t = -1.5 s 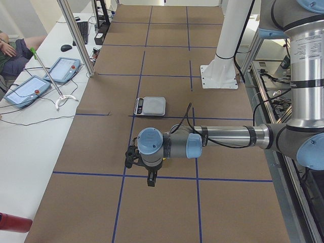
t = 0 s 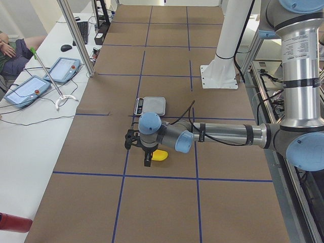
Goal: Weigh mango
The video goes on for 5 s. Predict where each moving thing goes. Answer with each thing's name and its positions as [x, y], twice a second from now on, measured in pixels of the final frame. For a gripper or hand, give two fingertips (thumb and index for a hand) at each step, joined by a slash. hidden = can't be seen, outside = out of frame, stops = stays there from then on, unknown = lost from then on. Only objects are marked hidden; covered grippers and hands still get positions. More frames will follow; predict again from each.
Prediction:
yellow mango: [157, 155] [157, 155] [157, 155] [157, 155] [154, 141] [150, 120] [147, 104] [149, 104] [151, 103] stops
robot gripper: [147, 167]/[148, 159] [151, 163]/[153, 154] [152, 162]/[154, 153] [152, 162]/[154, 153] [150, 148]/[151, 139] [146, 126]/[147, 118] [144, 110]/[144, 102] [145, 109]/[145, 102] [146, 108]/[146, 101] [146, 113]/[147, 106] [143, 138]/[146, 132]

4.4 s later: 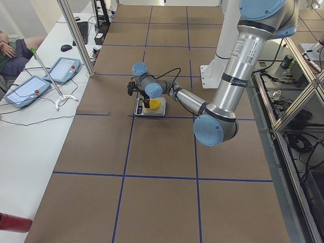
robot gripper: [147, 108]/[147, 101] [144, 132]/[146, 127] [141, 157]/[144, 153] [139, 178]/[143, 174] [142, 188]/[144, 182] [144, 197]/[145, 189] [143, 195]/[144, 188] [143, 192]/[144, 185] [142, 188]/[143, 181] stops
human hand on the left: [12, 48]/[15, 55] [12, 48]/[15, 55] [12, 48]/[15, 55] [12, 48]/[15, 54] [13, 47]/[17, 53] [14, 48]/[19, 53] [21, 55]/[26, 59] [24, 61]/[28, 64] [26, 66]/[29, 70] stops
human hand on the right: [7, 43]/[12, 48] [6, 43]/[10, 48] [5, 42]/[9, 47] [5, 42]/[8, 47] [6, 44]/[9, 47] [7, 46]/[11, 49] [15, 51]/[19, 54] [22, 50]/[26, 53] [30, 49]/[34, 51] stops

